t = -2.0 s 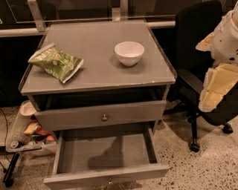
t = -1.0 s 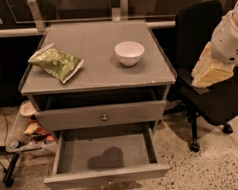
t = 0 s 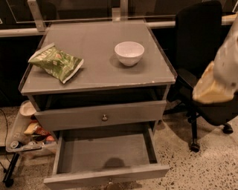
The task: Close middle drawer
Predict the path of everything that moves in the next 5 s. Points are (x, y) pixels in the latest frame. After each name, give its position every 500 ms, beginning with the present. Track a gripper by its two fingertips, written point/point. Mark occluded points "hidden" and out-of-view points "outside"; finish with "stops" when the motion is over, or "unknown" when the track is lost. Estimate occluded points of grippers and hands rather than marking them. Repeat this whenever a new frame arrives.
robot gripper: (195, 98)/(194, 92) (183, 135)/(182, 131) (171, 173)/(170, 169) (164, 179)/(164, 176) (158, 186)/(158, 183) (151, 189)/(151, 188) (148, 189)/(148, 187) (141, 187)/(141, 185) (136, 183)/(136, 181) (135, 182)/(135, 180) (134, 182)/(134, 179)

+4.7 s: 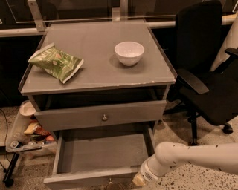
gray wooden drawer with knob: (107, 156) (107, 156) (107, 154) (106, 152) (106, 149) (106, 149) (106, 149) (106, 149) (106, 149) (106, 148) (106, 147)
robot gripper: (134, 182)/(134, 180) (134, 182)/(135, 179) (132, 184)/(136, 176) (130, 187)/(138, 172) (128, 189)/(139, 168) (132, 184)/(136, 176) (132, 179)/(132, 177) (129, 174)/(130, 172) (128, 171)/(128, 168) stops

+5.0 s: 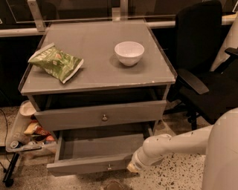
gray wooden drawer with knob: (106, 147) (106, 147) (105, 141) (105, 140) (105, 140) (105, 140) (105, 140) (105, 140) (105, 138) stops
robot gripper: (128, 169)/(129, 167) (126, 174)/(130, 165) (122, 183)/(134, 152) (123, 181)/(134, 154) (125, 175)/(131, 160) (128, 167)/(129, 164) (129, 158)/(130, 156) (131, 153)/(131, 151) (132, 151)/(133, 149) stops

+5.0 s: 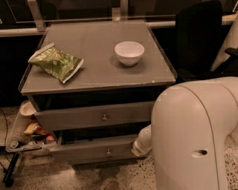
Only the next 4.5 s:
gray wooden drawer with knob: (105, 138) (105, 136) (104, 132) stops
robot gripper: (132, 152)/(133, 149) (128, 160)/(136, 144) (126, 165)/(138, 137) (129, 159)/(136, 143) (132, 153)/(133, 150) (131, 149)/(132, 146) (128, 144)/(129, 141) (128, 143)/(128, 141) (128, 143)/(128, 141) (126, 148)/(130, 137)

